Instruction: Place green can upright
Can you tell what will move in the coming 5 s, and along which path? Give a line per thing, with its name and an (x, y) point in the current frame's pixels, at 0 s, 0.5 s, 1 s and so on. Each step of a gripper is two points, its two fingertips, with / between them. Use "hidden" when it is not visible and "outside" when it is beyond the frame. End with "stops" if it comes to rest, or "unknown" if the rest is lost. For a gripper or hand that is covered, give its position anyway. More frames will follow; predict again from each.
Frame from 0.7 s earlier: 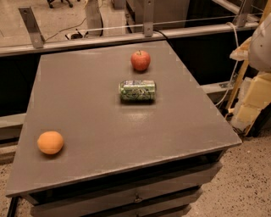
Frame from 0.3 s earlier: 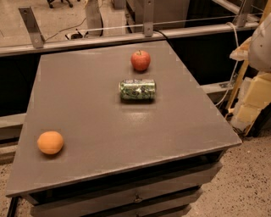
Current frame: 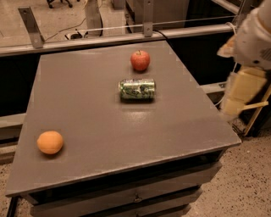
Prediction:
green can: (138, 89) (138, 89) (138, 89) (138, 89) (138, 89) (138, 89) (140, 89) (144, 80) (145, 69) (140, 66) (144, 66)
robot gripper: (226, 117)/(219, 53) (171, 103)/(163, 50) (141, 99)/(136, 50) (128, 102)/(127, 54) (127, 108)/(126, 61) (129, 110)/(128, 67) (130, 105)/(131, 75) (134, 91)/(136, 71) (133, 80)/(137, 59) (129, 77)/(133, 56) (134, 74)/(137, 53)

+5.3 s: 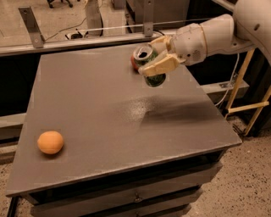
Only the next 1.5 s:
green can: (149, 65) (150, 74) (147, 82) (144, 94)
robot gripper: (141, 71)/(144, 50) (144, 77)/(148, 58) (142, 84)/(147, 66) (138, 94)/(143, 78)

